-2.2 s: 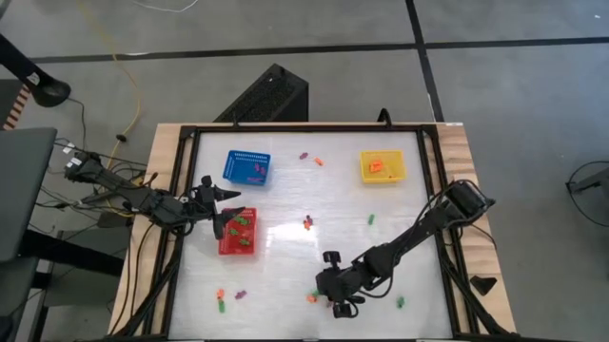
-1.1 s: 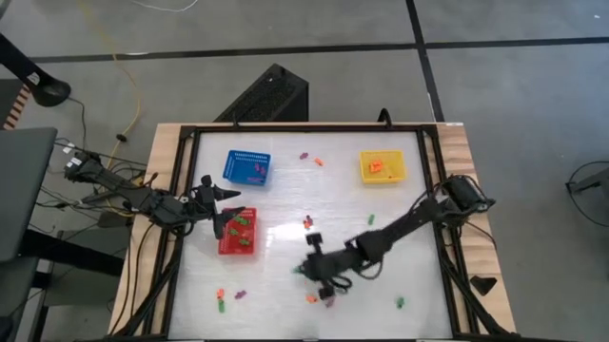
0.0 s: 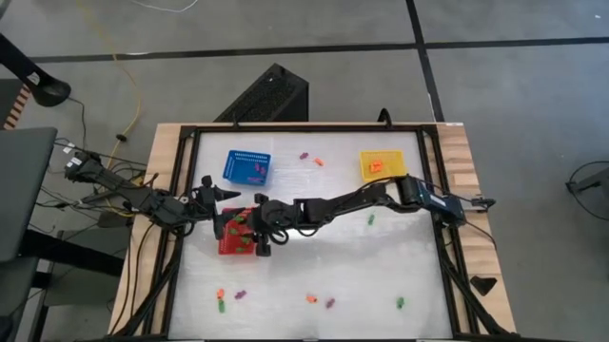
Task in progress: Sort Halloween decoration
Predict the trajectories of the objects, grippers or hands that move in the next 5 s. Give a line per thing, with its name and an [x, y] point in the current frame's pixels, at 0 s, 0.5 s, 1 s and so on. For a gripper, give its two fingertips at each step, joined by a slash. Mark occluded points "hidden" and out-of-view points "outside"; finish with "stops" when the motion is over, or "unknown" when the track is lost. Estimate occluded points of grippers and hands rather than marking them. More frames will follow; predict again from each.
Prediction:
robot's right gripper: [239, 237]/[239, 225] [280, 208]/[281, 196] [301, 153]/[308, 144] [314, 164]/[321, 156] [316, 166]/[322, 160] [319, 162]/[320, 161] [365, 155]/[367, 153] [373, 162]/[381, 157] [356, 187]/[364, 179] [349, 225]/[355, 214] [370, 221]/[381, 215]

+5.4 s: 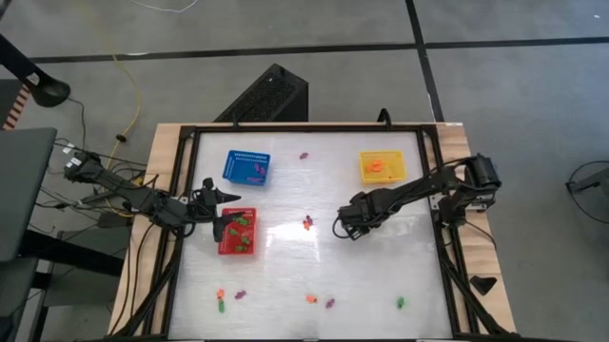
robot's right gripper: [365, 226]/[373, 220] [350, 215]/[351, 215] [344, 215]/[346, 212] [385, 198]/[393, 193] [379, 198]/[389, 193] [382, 197]/[385, 195] [353, 201]/[355, 199] [269, 228]/[270, 226] [232, 233]/[232, 230] [240, 238]/[242, 225] [286, 285]/[283, 271]

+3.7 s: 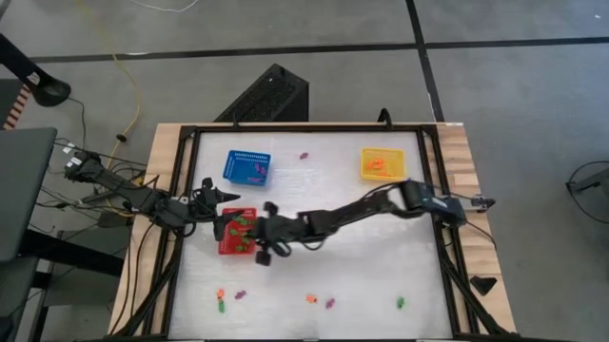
purple toy: [330, 303] [330, 303] [330, 303] [330, 303] hidden hidden hidden hidden hidden hidden [252, 167]
robot's right gripper: [246, 234]/[246, 231] [235, 232]/[236, 226] [251, 260]/[250, 245] [300, 288]/[299, 274] [332, 309]/[329, 294] [333, 312]/[331, 298] [333, 308]/[331, 295] [331, 302]/[330, 296] [306, 282]/[305, 278] [257, 194]/[257, 190] [251, 165]/[253, 160]

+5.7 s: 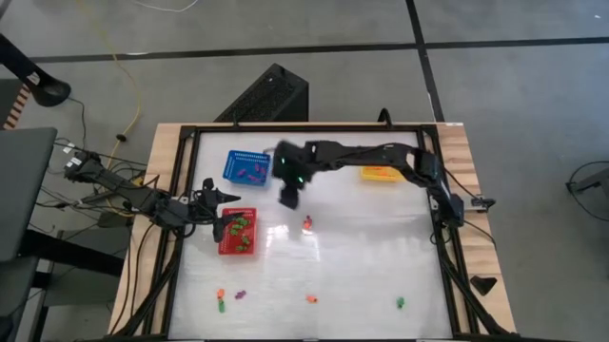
robot's right gripper: [276, 201]/[279, 191] [291, 242]/[289, 229] [293, 244]/[290, 231] [300, 228]/[300, 215] [305, 232]/[305, 219] [305, 232]/[305, 220] [305, 230]/[305, 221] [305, 230]/[305, 221] [305, 229]/[305, 220] [311, 220]/[310, 211] [350, 180]/[352, 172]

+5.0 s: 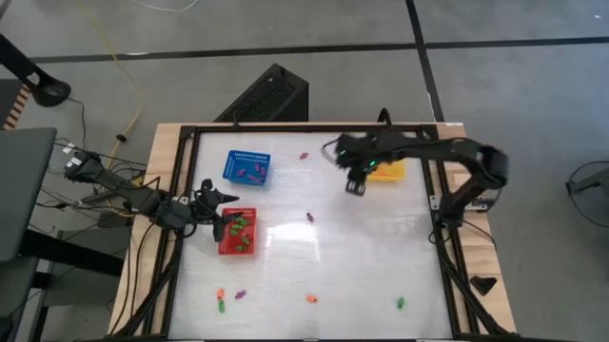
robot's right gripper: [350, 180]/[352, 172] [368, 160]/[374, 153] [344, 179]/[351, 171] [308, 217]/[315, 209] [304, 219]/[313, 211] [308, 219]/[311, 216] [281, 203]/[281, 203] [282, 218]/[284, 213] [286, 225]/[292, 214] [293, 219]/[294, 217] [260, 182]/[261, 180]

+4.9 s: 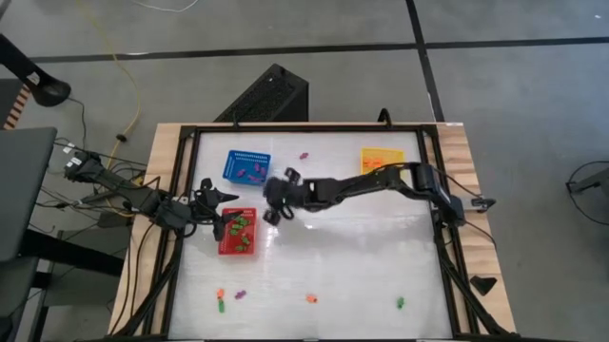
purple toy: [240, 294] [240, 294] [240, 294] [240, 294] [240, 294] [240, 294] [240, 294] [240, 294] [245, 250] [251, 205] [256, 161]
robot's right gripper: [267, 194]/[268, 192] [250, 162]/[253, 158] [253, 165]/[258, 158] [278, 208]/[281, 199] [248, 294]/[243, 282] [236, 305]/[231, 293] [242, 298]/[239, 287] [238, 295]/[237, 292] [244, 261]/[243, 258] [249, 189]/[248, 186] [252, 161]/[253, 158]

